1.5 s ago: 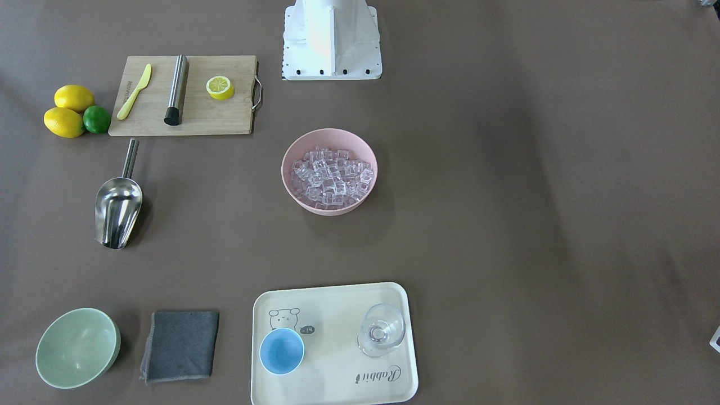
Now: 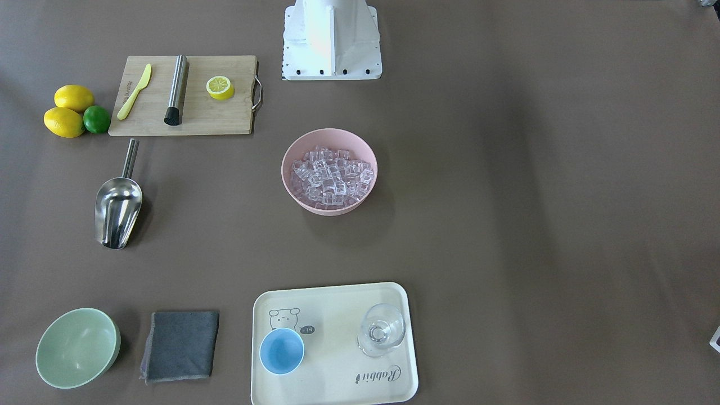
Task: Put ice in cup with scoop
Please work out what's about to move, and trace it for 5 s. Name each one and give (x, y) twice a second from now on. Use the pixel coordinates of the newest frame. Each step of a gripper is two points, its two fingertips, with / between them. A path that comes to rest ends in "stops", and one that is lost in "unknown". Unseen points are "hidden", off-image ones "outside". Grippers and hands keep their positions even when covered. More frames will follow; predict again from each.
robot's left gripper: outside outside/(702, 145) (635, 179)/(599, 153) (535, 184)/(510, 150) (461, 185)/(442, 150) (418, 190)/(405, 155) (390, 198)/(380, 165) (381, 206)/(373, 174) (377, 211)/(371, 179) (372, 211)/(366, 178) (370, 209)/(364, 176)
robot's right gripper: outside outside (74, 180)/(33, 177) (143, 171)/(107, 164) (162, 167)/(125, 161) (164, 159)/(132, 155) (150, 156)/(118, 152) (145, 161)/(124, 158) (143, 164)/(132, 162) (137, 162)/(128, 161) (125, 154)/(115, 157)

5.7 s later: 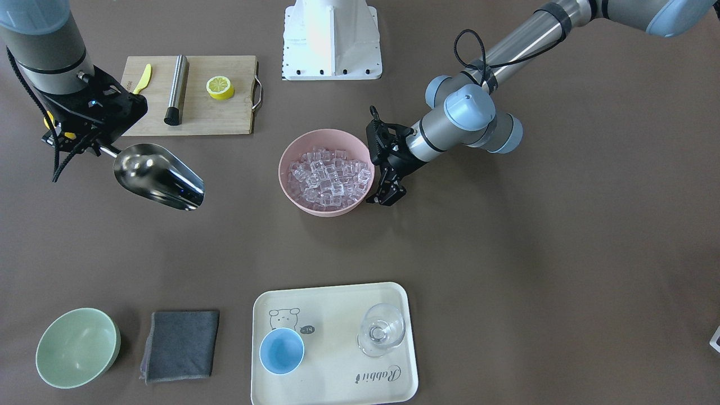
metal scoop: (150, 172) (177, 146) (201, 141) (221, 147) (242, 153) (254, 160) (262, 168) (270, 174) (275, 177) (279, 179) (283, 182)
robot's right gripper: (108, 145)/(99, 152) (123, 124)/(118, 134) (150, 114)/(146, 125) (182, 122)/(179, 133) (192, 127)/(190, 138) (203, 133)/(201, 144) (210, 141)/(207, 151) (218, 146)/(215, 156) (227, 151)/(224, 161) (235, 154)/(232, 163) (239, 157)/(236, 166)

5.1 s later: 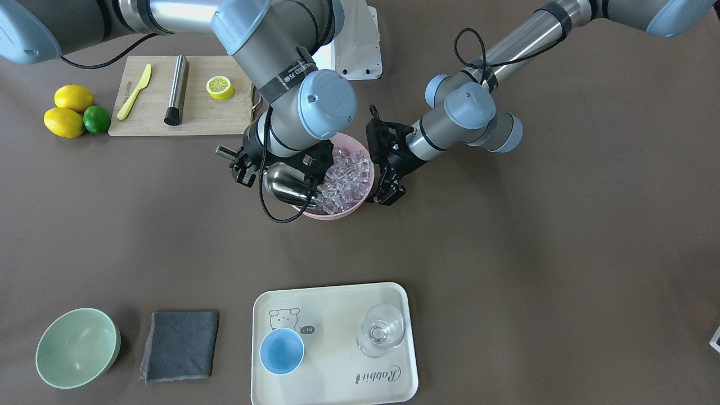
metal scoop: (283, 182) (278, 175) (282, 170) (286, 166) (282, 166) (278, 166) (278, 164) (280, 160) (277, 158) (274, 156) (280, 162)
robot's right gripper: (239, 157)/(236, 166) (233, 152)/(229, 161) (232, 150)/(229, 159) (239, 146)/(237, 155) (238, 146)/(235, 155) (229, 147)/(226, 156) (228, 140)/(225, 149) (228, 127)/(225, 137) (213, 118)/(210, 129) (219, 120)/(217, 130) (230, 136)/(228, 145)

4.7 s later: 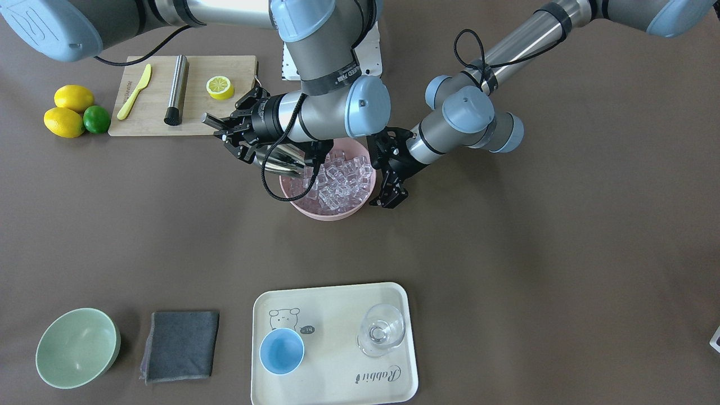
metal scoop: (273, 155) (283, 166) (290, 172) (296, 177) (303, 182) (305, 181) (308, 179) (308, 181) (305, 184) (294, 188) (272, 194)
pink bowl of ice: (327, 177) (327, 177) (329, 182) (330, 188) (332, 195) stops
clear ice cube: (325, 190) (325, 190) (328, 194) (330, 198) (333, 201) (333, 200) (332, 200) (330, 200) (328, 202) (310, 201) (274, 198)
robot's left gripper: (368, 211)/(362, 177) (368, 210)/(362, 177) (368, 210)/(362, 177) (368, 210)/(362, 177) (368, 210)/(363, 177) (368, 210)/(363, 177) (374, 216)/(369, 183) (384, 225)/(380, 192) (384, 228)/(382, 194) (392, 232)/(391, 198) (402, 238)/(400, 202)
robot's right gripper: (222, 125)/(220, 135) (236, 139)/(233, 149) (254, 152)/(251, 160) (257, 153)/(253, 161) (263, 158)/(259, 166) (268, 160)/(263, 168) (263, 155)/(258, 162) (258, 155)/(253, 162) (258, 161)/(252, 168) (253, 160)/(248, 167) (244, 169)/(235, 175)

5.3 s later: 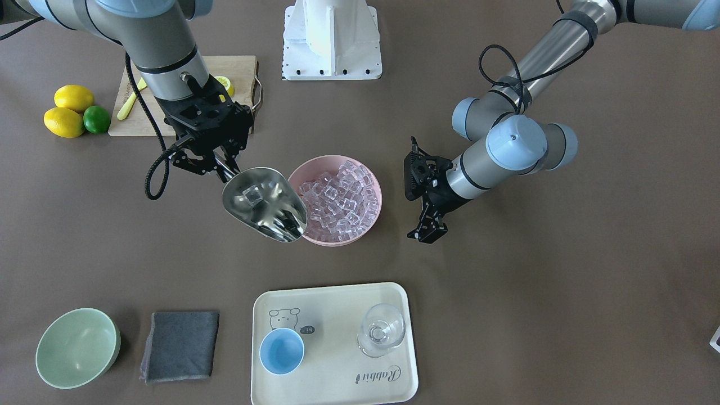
metal scoop: (258, 198) (234, 229) (215, 266) (206, 290) (215, 289) (224, 288) (229, 290) (233, 291) (229, 292) (190, 285) (95, 258)
clear ice cube: (251, 196) hidden hidden hidden hidden hidden hidden hidden (286, 349) stops
robot's left gripper: (407, 242)/(405, 205) (475, 259)/(463, 219) (627, 254)/(590, 217) outside/(693, 193) outside outside outside outside outside stops
robot's right gripper: (236, 173)/(226, 180) (192, 182)/(181, 187) (175, 213)/(164, 218) (189, 229)/(178, 235) (186, 217)/(174, 223) (187, 219)/(176, 226) (191, 223)/(179, 230) (190, 225)/(178, 232) (190, 226)/(178, 233) (151, 217)/(138, 225) (82, 190)/(67, 195)

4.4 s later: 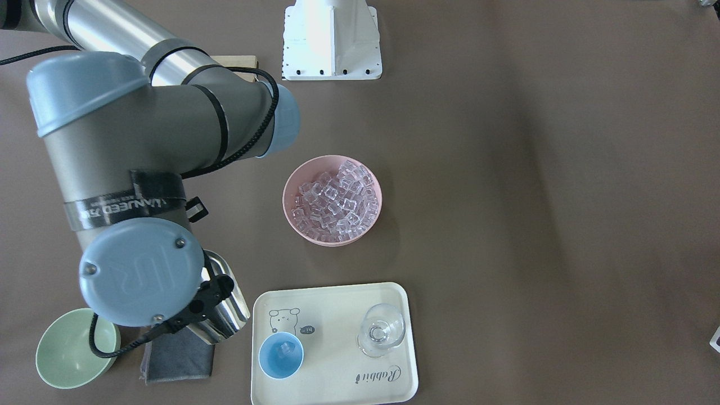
metal scoop: (209, 290) (114, 263) (86, 239) (92, 215) (100, 198) (114, 199) (126, 201) stops
robot's left gripper: outside outside outside outside/(719, 156) outside/(704, 155) outside/(704, 153) outside/(706, 152) outside/(705, 146) outside/(718, 141) outside outside
robot's right gripper: (166, 222)/(153, 229) (92, 197)/(78, 202) (57, 159)/(43, 160) (76, 148)/(65, 148) (127, 151)/(118, 151) (137, 154)/(127, 154) (142, 157)/(132, 157) (147, 161)/(136, 161) (142, 174)/(101, 172) (22, 202)/outside outside

